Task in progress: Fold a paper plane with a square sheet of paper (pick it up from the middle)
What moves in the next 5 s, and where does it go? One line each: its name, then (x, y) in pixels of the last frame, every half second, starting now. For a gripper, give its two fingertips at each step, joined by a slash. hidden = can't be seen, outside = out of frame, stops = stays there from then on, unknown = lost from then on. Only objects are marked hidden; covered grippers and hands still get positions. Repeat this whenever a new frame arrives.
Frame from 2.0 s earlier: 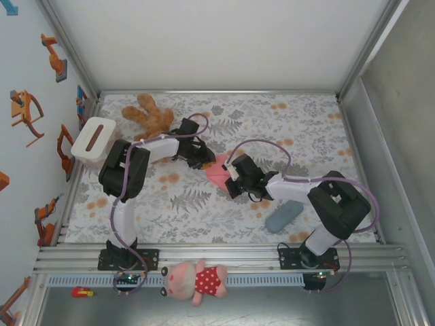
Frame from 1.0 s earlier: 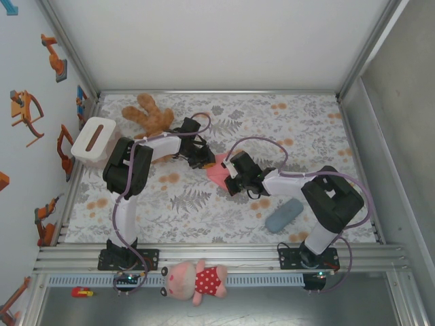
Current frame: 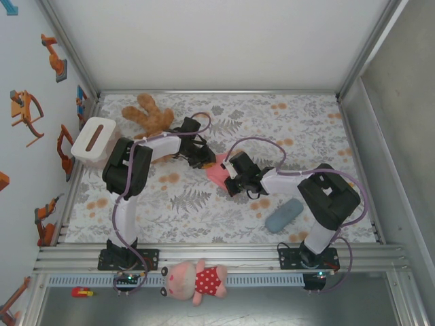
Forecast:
robot's left gripper: (212, 165)/(216, 164) (213, 170)/(215, 169) (219, 176)/(220, 175) (218, 179)/(219, 178) (214, 172)/(217, 171) (212, 166)/(214, 165) (212, 166)/(214, 166) (212, 166)/(213, 166) (212, 166)/(213, 166) (212, 166)/(214, 165) (217, 173)/(219, 172)

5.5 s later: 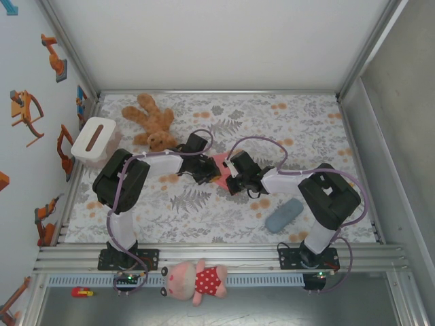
robot's right gripper: (229, 182)/(229, 182) (229, 182)/(229, 182) (231, 179)/(238, 176) (226, 182)/(227, 182) (225, 187)/(226, 187) (225, 187)/(225, 187) (224, 186)/(225, 186) (224, 181)/(224, 181) (225, 185)/(225, 185) stops

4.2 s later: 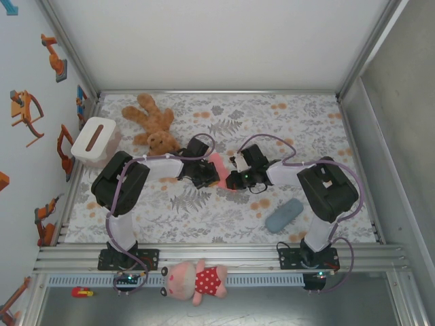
robot's left gripper: (217, 182)/(218, 182) (217, 182)/(218, 182) (217, 182)/(218, 182) (217, 182)/(218, 182) (217, 182)/(218, 181) (217, 182)/(218, 181) (219, 179)/(220, 178) (225, 180)/(226, 179) (222, 181)/(223, 180) (209, 178)/(211, 177) (199, 172)/(204, 169)
robot's right gripper: (226, 185)/(226, 185) (228, 186)/(228, 186) (225, 186)/(225, 186) (227, 188)/(227, 188) (236, 192)/(236, 192) (231, 182)/(231, 182) (230, 185)/(230, 185) (230, 185)/(230, 185) (231, 185)/(231, 185) (231, 185)/(231, 185) (229, 180)/(230, 180)

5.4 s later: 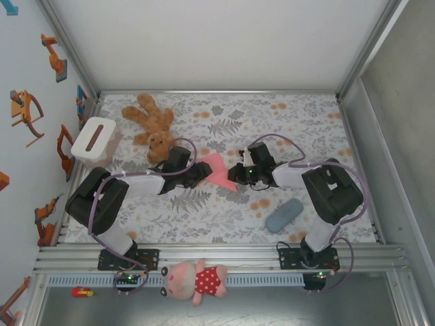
robot's left gripper: (204, 178)/(211, 172) (207, 179)/(213, 174) (204, 179)/(211, 173) (206, 180)/(211, 175) (209, 176)/(214, 171) (213, 175)/(216, 172) (214, 173)/(214, 173) stops
robot's right gripper: (227, 177)/(228, 177) (228, 179)/(229, 180) (228, 179)/(229, 180) (228, 179)/(229, 180) (228, 179)/(229, 180) (228, 179)/(229, 180) (232, 172)/(238, 173) (228, 174)/(237, 171) (219, 181)/(227, 177) stops

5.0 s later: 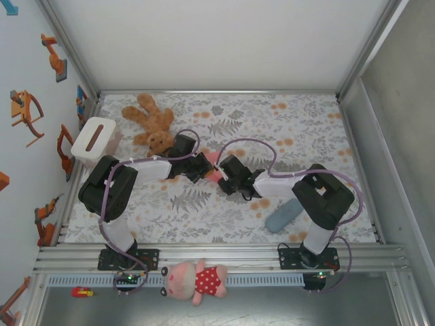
robot's left gripper: (213, 171)/(213, 171) (213, 171)/(213, 171) (213, 171)/(213, 171) (209, 171)/(212, 168) (195, 165)/(201, 159) (203, 174)/(210, 167) (205, 176)/(212, 171) stops
robot's right gripper: (222, 182)/(227, 179) (223, 182)/(226, 180) (221, 183)/(225, 180) (222, 183)/(224, 181) (219, 184)/(221, 183) (219, 183)/(220, 183) (219, 184)/(220, 183) (218, 184)/(221, 183) (220, 184)/(223, 183) (222, 186)/(224, 186) (222, 188)/(223, 188)

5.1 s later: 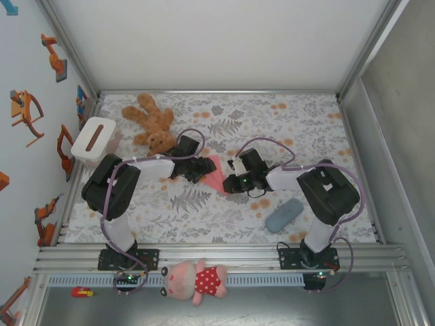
robot's left gripper: (206, 176)/(215, 171) (207, 176)/(216, 171) (207, 177)/(216, 171) (207, 177)/(217, 171) (207, 177)/(217, 171) (207, 177)/(217, 171) (207, 176)/(218, 171) (210, 168)/(221, 163) (219, 168)/(222, 166) stops

